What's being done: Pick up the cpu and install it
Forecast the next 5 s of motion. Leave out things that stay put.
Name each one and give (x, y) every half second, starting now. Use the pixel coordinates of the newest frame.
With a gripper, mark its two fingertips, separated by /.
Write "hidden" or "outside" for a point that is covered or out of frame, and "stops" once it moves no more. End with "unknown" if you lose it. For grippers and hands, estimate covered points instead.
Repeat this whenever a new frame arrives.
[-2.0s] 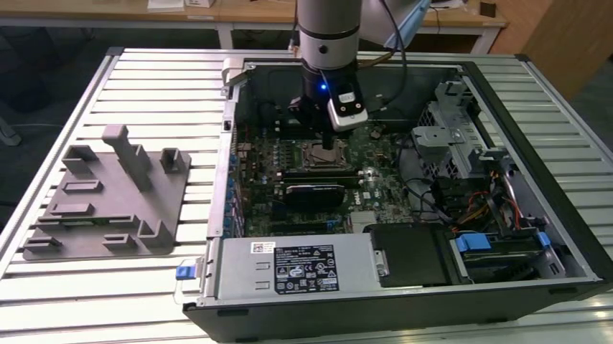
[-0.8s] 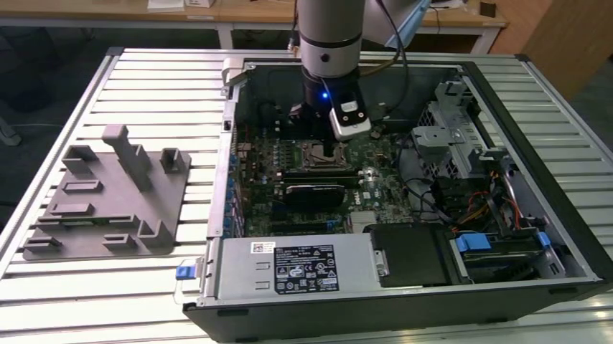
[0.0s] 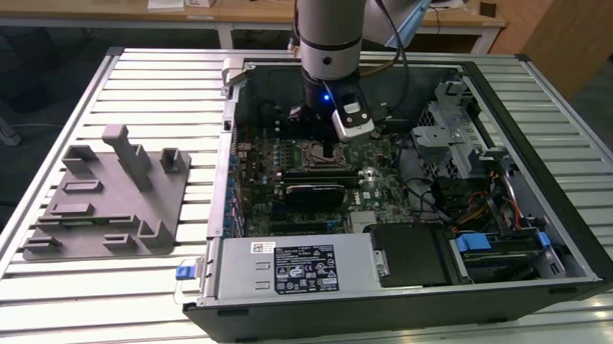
gripper: (327, 154)/(327, 154) (327, 154)/(326, 154) (327, 158)/(326, 158) (326, 159)/(326, 159) (325, 160)/(325, 160) (325, 160)/(325, 160) (320, 161)/(320, 161) (317, 162)/(317, 162) stops

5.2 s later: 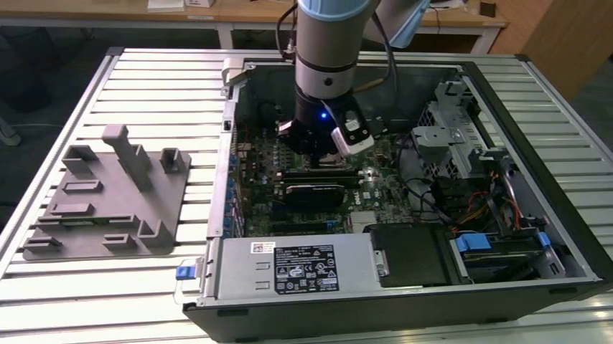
gripper: (313, 165)/(312, 165) (309, 167)/(309, 167) (308, 166)/(307, 166) (307, 166)/(306, 166) (304, 169)/(304, 169) (303, 170)/(303, 170) (303, 169)/(303, 169) (301, 167)/(301, 167) stops

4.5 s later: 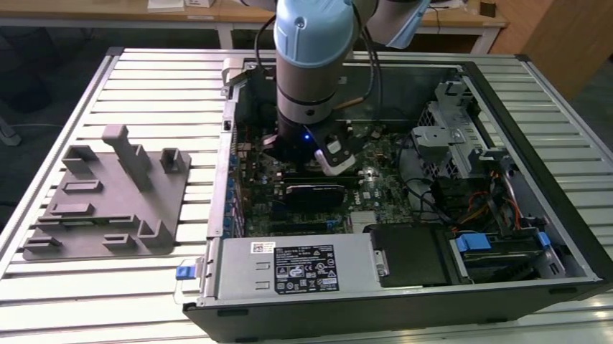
gripper: (298, 167)/(298, 167) (298, 166)/(297, 167) (298, 166)/(297, 167) (298, 166)/(297, 166) (298, 165)/(297, 165) (298, 162)/(298, 162) (299, 159)/(298, 159) (299, 157)/(299, 157) (302, 157)/(302, 157) (307, 157)/(307, 157) (314, 156)/(313, 156)

